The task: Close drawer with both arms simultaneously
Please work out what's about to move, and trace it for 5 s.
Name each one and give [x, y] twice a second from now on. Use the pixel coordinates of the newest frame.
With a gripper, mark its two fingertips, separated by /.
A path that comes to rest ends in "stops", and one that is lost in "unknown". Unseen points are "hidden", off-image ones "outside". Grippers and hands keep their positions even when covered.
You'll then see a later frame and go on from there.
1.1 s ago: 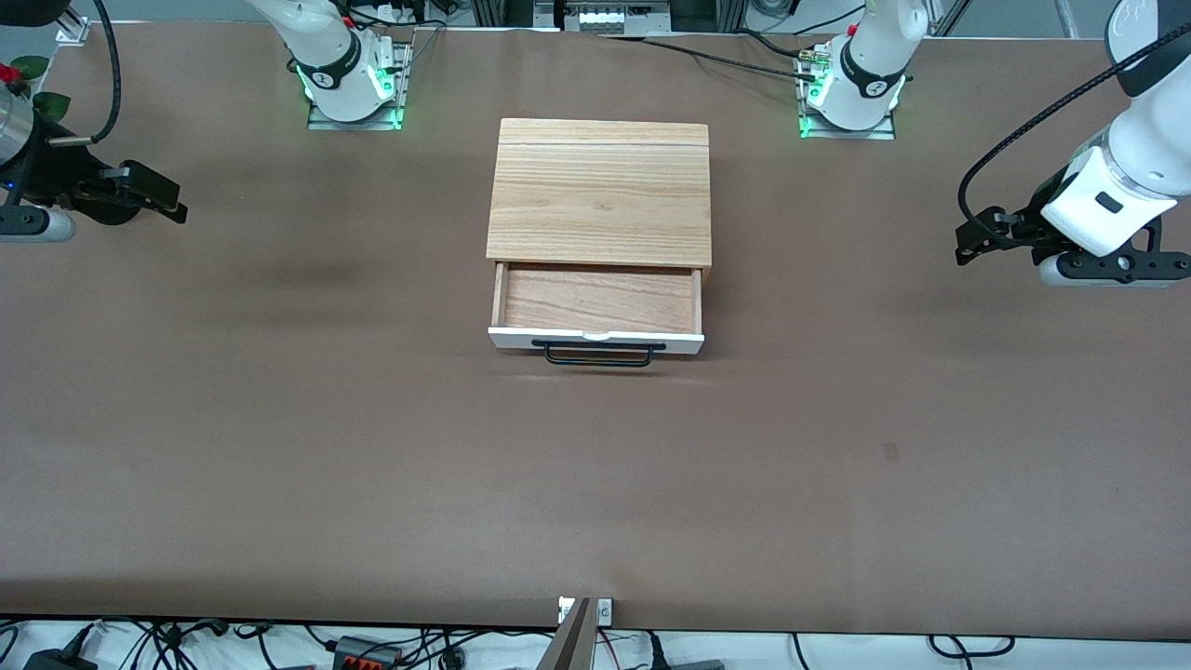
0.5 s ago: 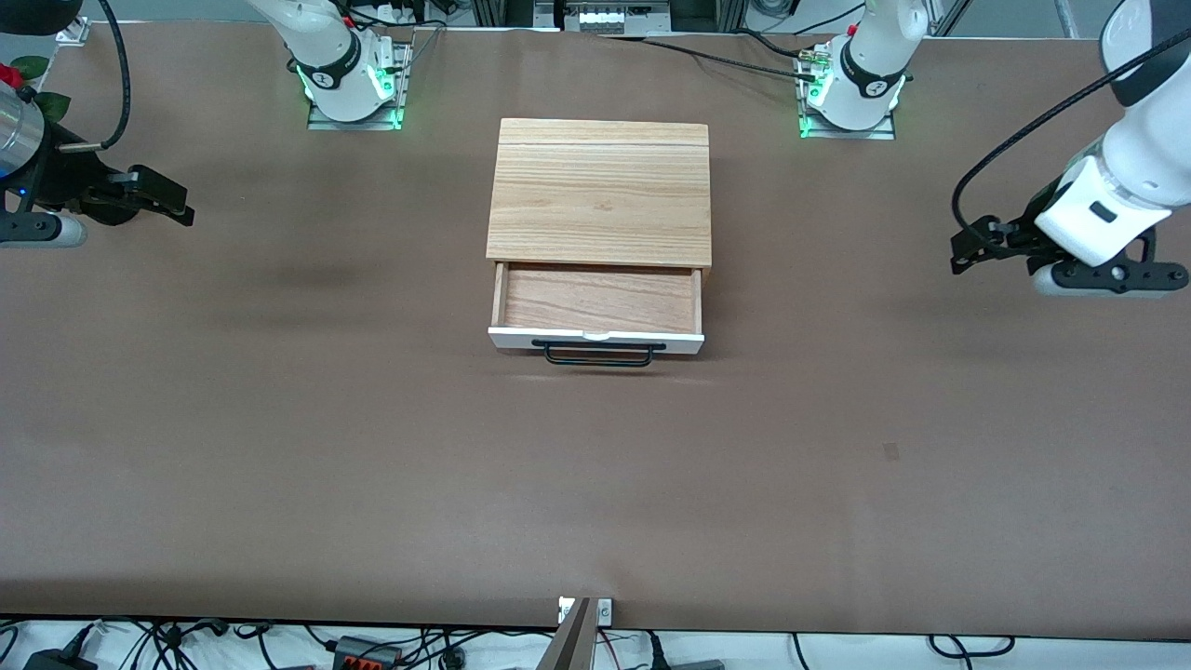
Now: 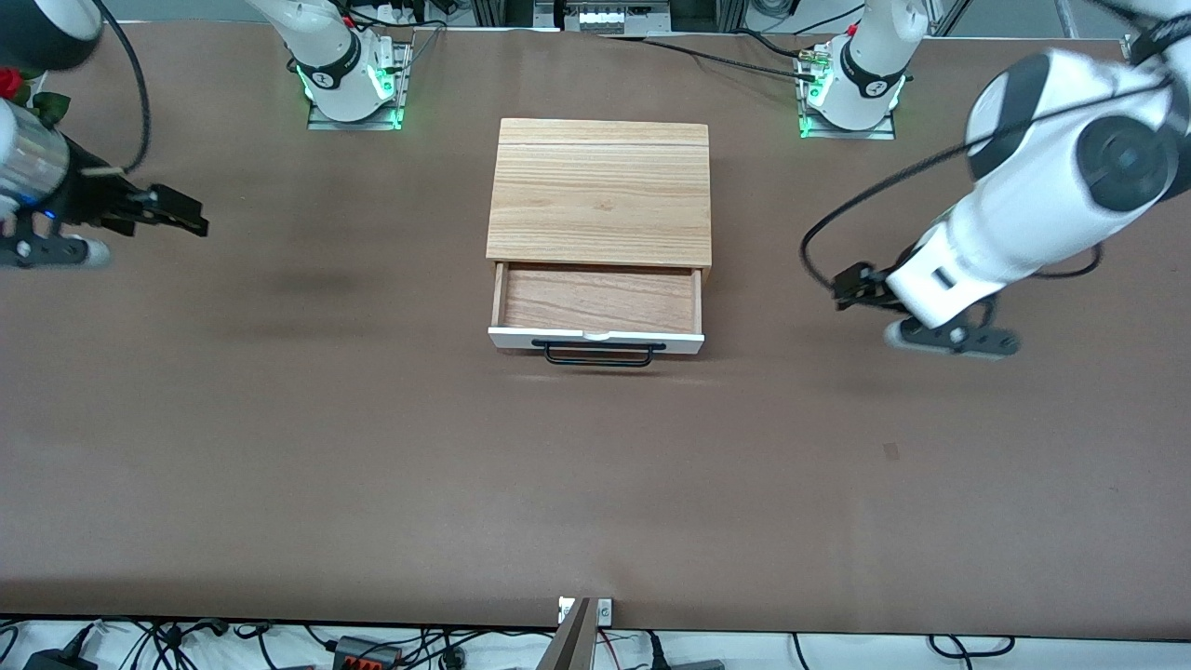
wooden drawer with white front: [597, 285] [597, 285] [597, 285] [597, 285] [597, 285] [597, 263] [599, 228] stops
robot's left gripper: [839, 305]/[905, 313] [755, 340]/[814, 352] [709, 374]/[762, 385] [686, 367]/[738, 379] [675, 351]/[725, 364] [670, 328]/[720, 342] [664, 291]/[713, 308] [668, 286]/[715, 301] [685, 305]/[734, 318] [731, 340]/[784, 350] [873, 328]/[933, 330]
robot's right gripper: [138, 231]/[205, 231] [278, 297]/[337, 288] [391, 370]/[439, 365] [468, 370]/[517, 366] [493, 357]/[542, 351] [494, 336]/[542, 329] [496, 314]/[544, 306] [499, 293]/[546, 285] [498, 295]/[545, 286] [430, 327]/[484, 319] [291, 298]/[360, 292]

